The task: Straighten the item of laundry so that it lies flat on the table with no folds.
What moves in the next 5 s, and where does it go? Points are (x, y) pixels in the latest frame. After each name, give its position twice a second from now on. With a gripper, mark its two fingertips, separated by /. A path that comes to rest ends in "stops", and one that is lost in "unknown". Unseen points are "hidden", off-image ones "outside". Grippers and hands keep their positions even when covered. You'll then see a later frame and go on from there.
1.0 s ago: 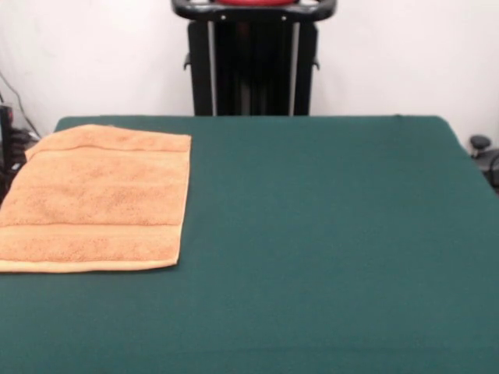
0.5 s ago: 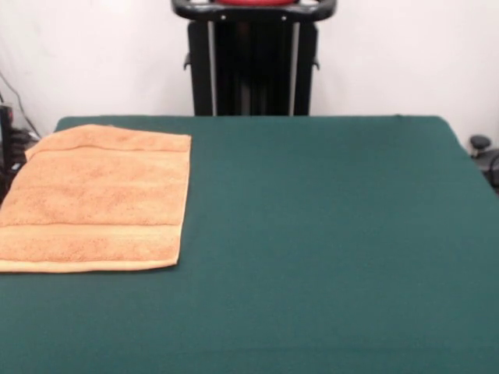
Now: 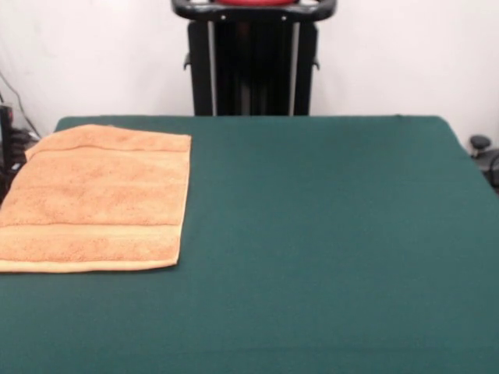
orange towel: (95, 200) (95, 200) (95, 200) (93, 201) (90, 201) (90, 203) (94, 206) (100, 210) (102, 212) (117, 225) (144, 239)
gripper: outside outside outside (15, 192)/(6, 178) (5, 208)/outside (4, 205)/(0, 189) (39, 216)/(38, 199) (52, 221)/(54, 205) (52, 222)/(55, 206) (70, 236)/(77, 220) (110, 250)/(118, 234)

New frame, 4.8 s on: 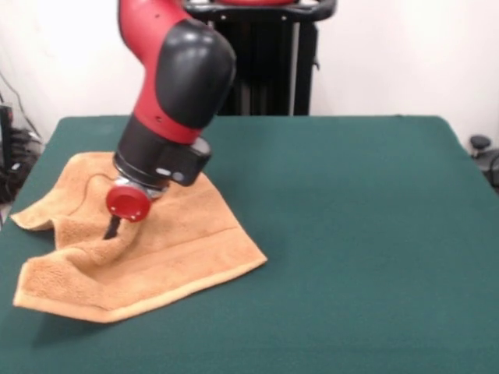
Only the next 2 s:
orange towel: (131, 235) (164, 245) (167, 247) (142, 240) (122, 229)
gripper: (96, 246)/(104, 231) (127, 253)/(136, 238) (128, 253)/(137, 238) (41, 218)/(48, 205) (25, 199)/(29, 186)

